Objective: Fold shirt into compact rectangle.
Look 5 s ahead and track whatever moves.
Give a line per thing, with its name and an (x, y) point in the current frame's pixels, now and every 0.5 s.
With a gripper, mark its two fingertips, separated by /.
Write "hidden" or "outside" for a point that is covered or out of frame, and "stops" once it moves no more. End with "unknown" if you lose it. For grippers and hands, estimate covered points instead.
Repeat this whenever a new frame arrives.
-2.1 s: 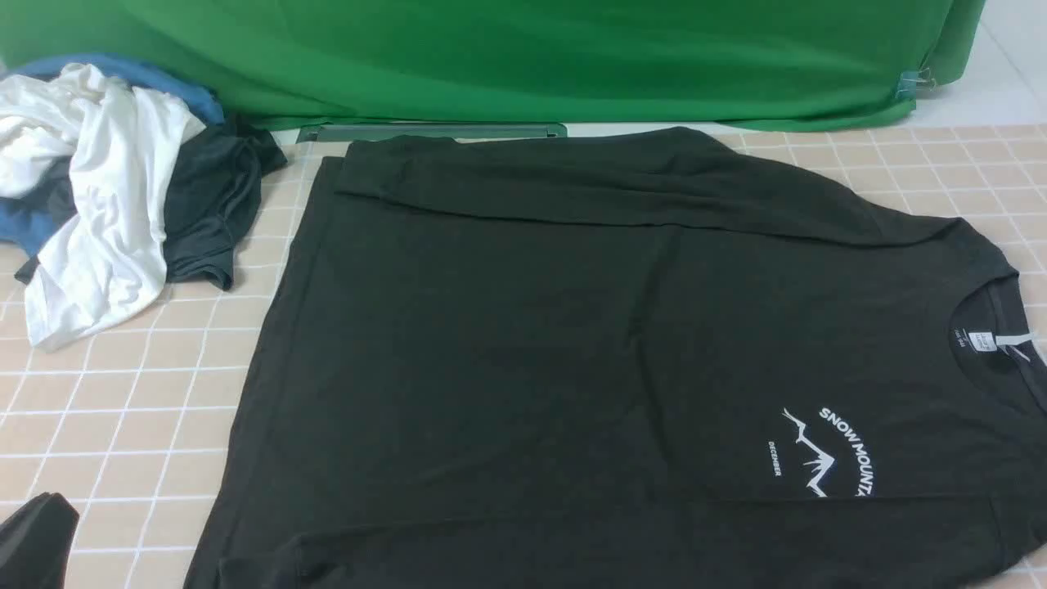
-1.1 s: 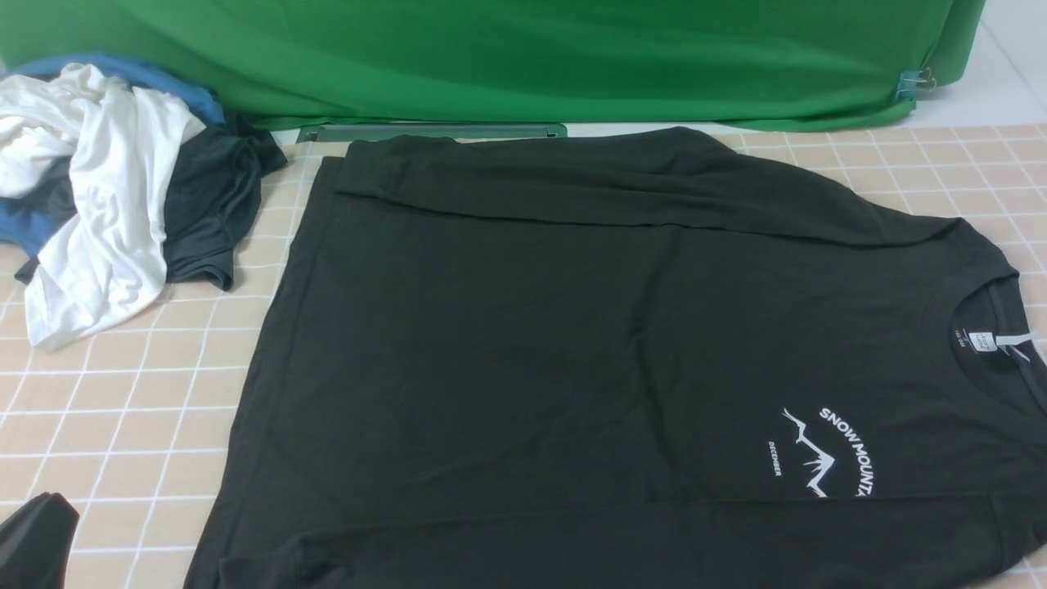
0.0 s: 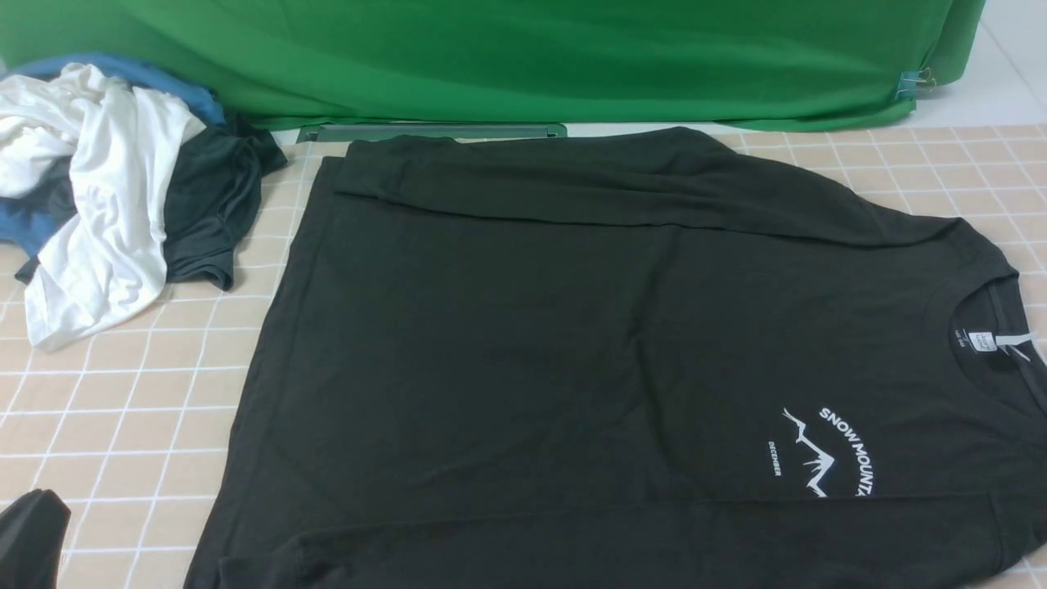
robot's left gripper: (41, 511)/(44, 511) (86, 476)/(85, 474) (44, 460)/(43, 458) (125, 437)/(126, 434) (215, 579)/(223, 574) (175, 558)/(241, 529) (217, 565)/(284, 551) (221, 577)/(274, 568) (250, 581)/(254, 580) (255, 443)/(260, 442) (241, 226)/(246, 225)

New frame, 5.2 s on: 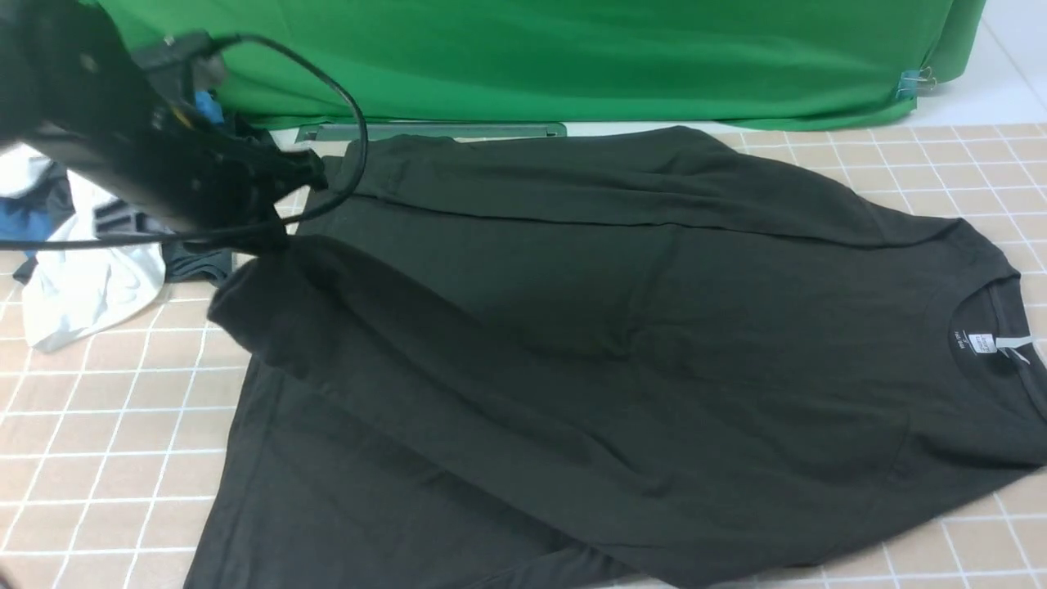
robot's left gripper: (268, 241)/(272, 240) (258, 281)/(272, 277) (275, 190)/(326, 163) (350, 197)/(388, 166) (367, 182)/(380, 171) (365, 119)/(368, 117) (315, 109)/(318, 107) (275, 345)/(279, 343) (213, 322)/(272, 303) (161, 492)/(248, 465) outside

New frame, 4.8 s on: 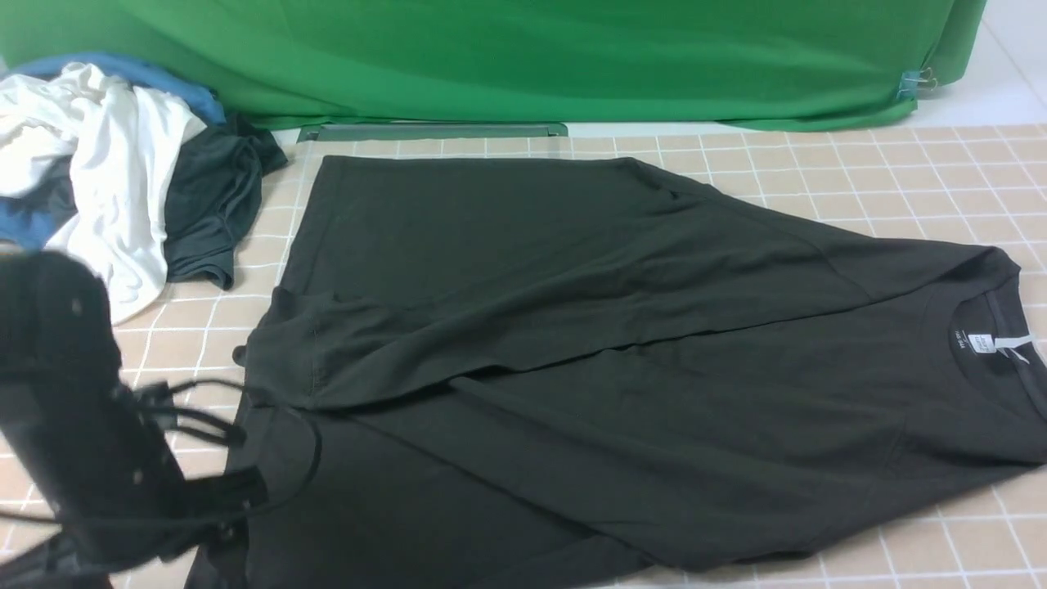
robot's left gripper: outside outside outside (219, 557)/(223, 555) outside outside outside outside (220, 570)/(222, 569) (211, 571)/(214, 569) (209, 565)/(211, 564)
robot's right gripper: outside outside (1017, 426)/(1024, 424) (842, 575)/(887, 540) (827, 580)/(879, 541) (824, 575)/(876, 536) (820, 569)/(873, 531) (820, 568)/(872, 530) (819, 567)/(872, 529) outside/(821, 537) (772, 579)/(800, 538)

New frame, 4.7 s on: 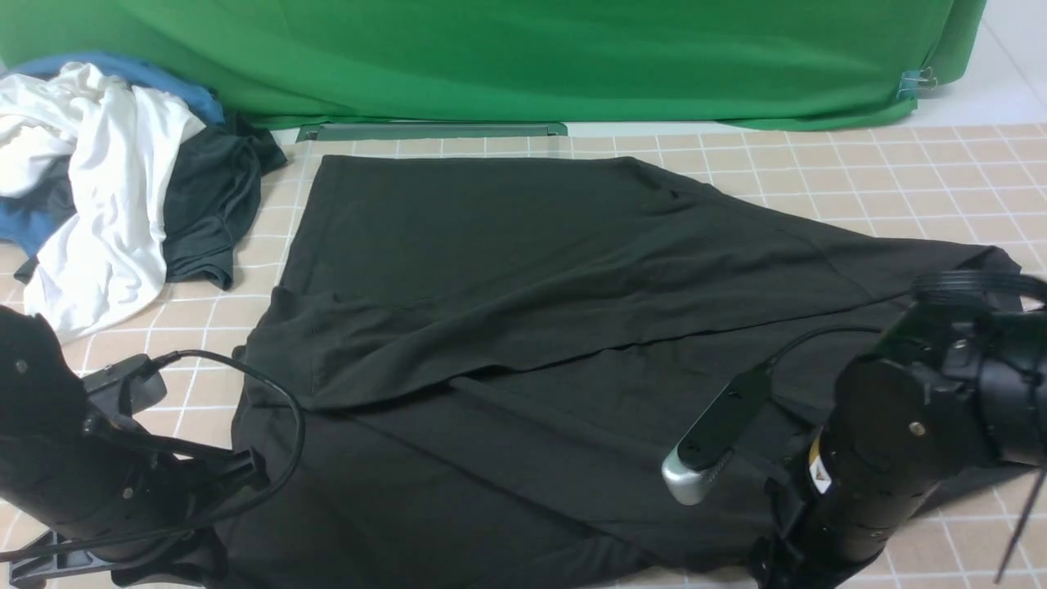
black long-sleeve shirt: (591, 371) (591, 373) (647, 422) (650, 395) (648, 363) (644, 341) (641, 334) (641, 331) (641, 322) (641, 314) (643, 310)
robot's left gripper: (210, 567)/(213, 566) (202, 533)/(205, 532) (179, 577)/(182, 576) (225, 391)/(227, 390) (294, 260)/(295, 259) (322, 213)/(324, 212) (322, 203)/(324, 202) (322, 210)/(324, 209) (322, 210)/(324, 210) (322, 204)/(323, 203) (324, 183)/(326, 182)
robot's right gripper: outside/(817, 543) (793, 560)/(798, 552) outside (945, 500)/(951, 495) (878, 328)/(885, 325) (798, 266)/(814, 256) (789, 225)/(817, 213) (731, 254)/(768, 247) (725, 274)/(754, 269) (739, 224)/(744, 223) (732, 191)/(737, 190)

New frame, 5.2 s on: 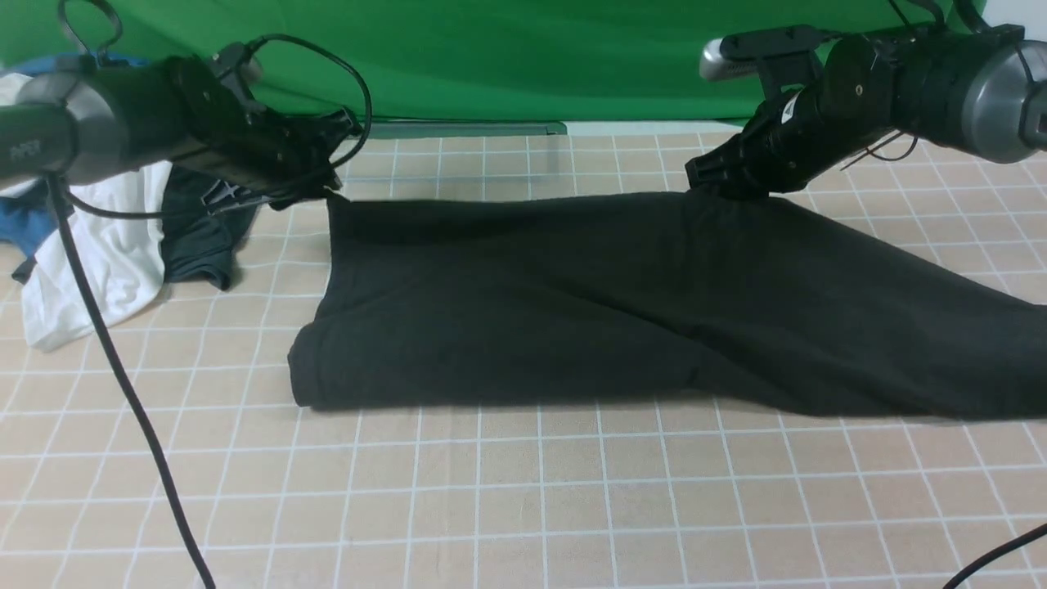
black long-sleeve shirt: (645, 309) (638, 314) (638, 314) (638, 314) (634, 318) (616, 337) (599, 350) (599, 350) (599, 350) (591, 353) (605, 348)
robot's left gripper: (324, 186)/(334, 180) (297, 80)/(355, 49) (305, 202)/(307, 202) (264, 403)/(320, 380) (310, 402)/(350, 382) (260, 399)/(268, 396) (237, 440)/(246, 438) (234, 439)/(244, 436) (234, 436)/(243, 434) (226, 442)/(243, 437) (187, 358)/(269, 336)
robot's right gripper: (728, 189)/(739, 187) (785, 102)/(811, 99) (925, 178)/(929, 177) (907, 337)/(911, 337) (901, 326)/(905, 326) (1003, 392)/(1007, 391) outside (982, 384)/outside (992, 389)/outside (1015, 379)/(1021, 379) outside

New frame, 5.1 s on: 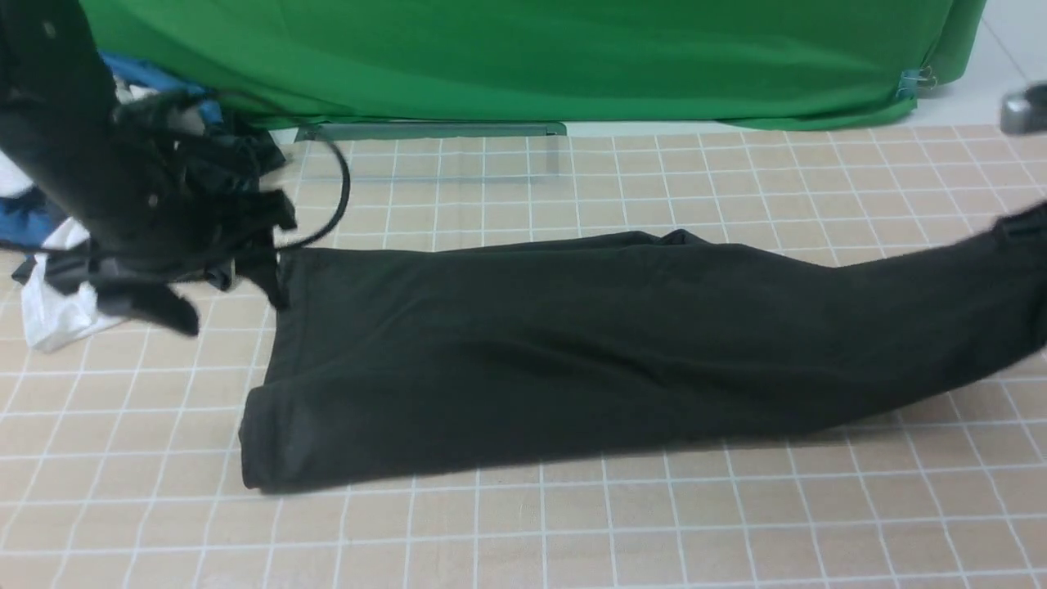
black long-sleeve shirt: (609, 347) (512, 349) (452, 355) stops
robot's left gripper: (198, 325)/(275, 304) (128, 198)/(131, 197) (70, 192)/(72, 191) (85, 184)/(87, 182) (85, 184)/(87, 183) (112, 171)/(113, 169) (96, 125)/(98, 123) (80, 106)/(82, 104) (68, 113)/(70, 112) stops
robot's right gripper: outside (627, 180)/(632, 179) (266, 275)/(276, 273) (224, 310)/(284, 298) (516, 334)/(519, 333) (614, 431)/(617, 429) (788, 115)/(792, 113) outside outside outside outside

